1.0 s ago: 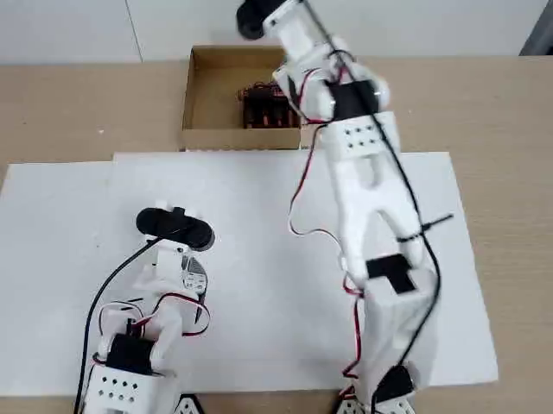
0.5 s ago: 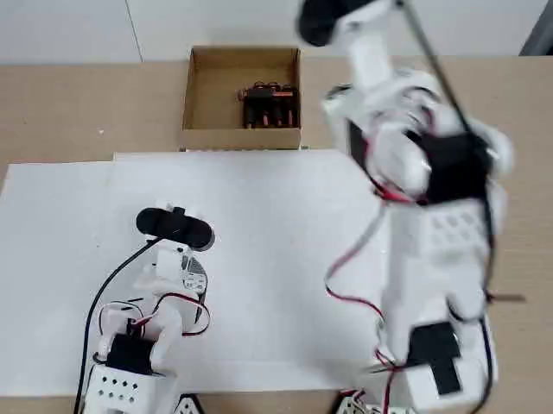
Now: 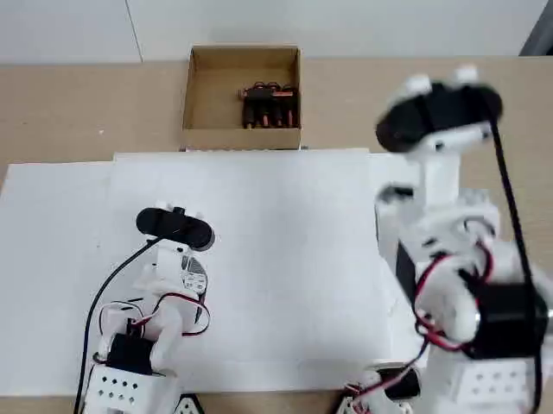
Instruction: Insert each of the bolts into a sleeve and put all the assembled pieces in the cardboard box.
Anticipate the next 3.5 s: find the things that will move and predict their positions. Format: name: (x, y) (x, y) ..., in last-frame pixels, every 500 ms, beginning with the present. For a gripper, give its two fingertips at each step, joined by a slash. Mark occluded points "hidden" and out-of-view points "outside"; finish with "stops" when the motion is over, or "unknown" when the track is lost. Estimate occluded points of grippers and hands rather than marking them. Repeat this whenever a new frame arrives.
right gripper: (391, 187)/(404, 187) (382, 246)/(391, 247) (374, 264)/(383, 265) stops

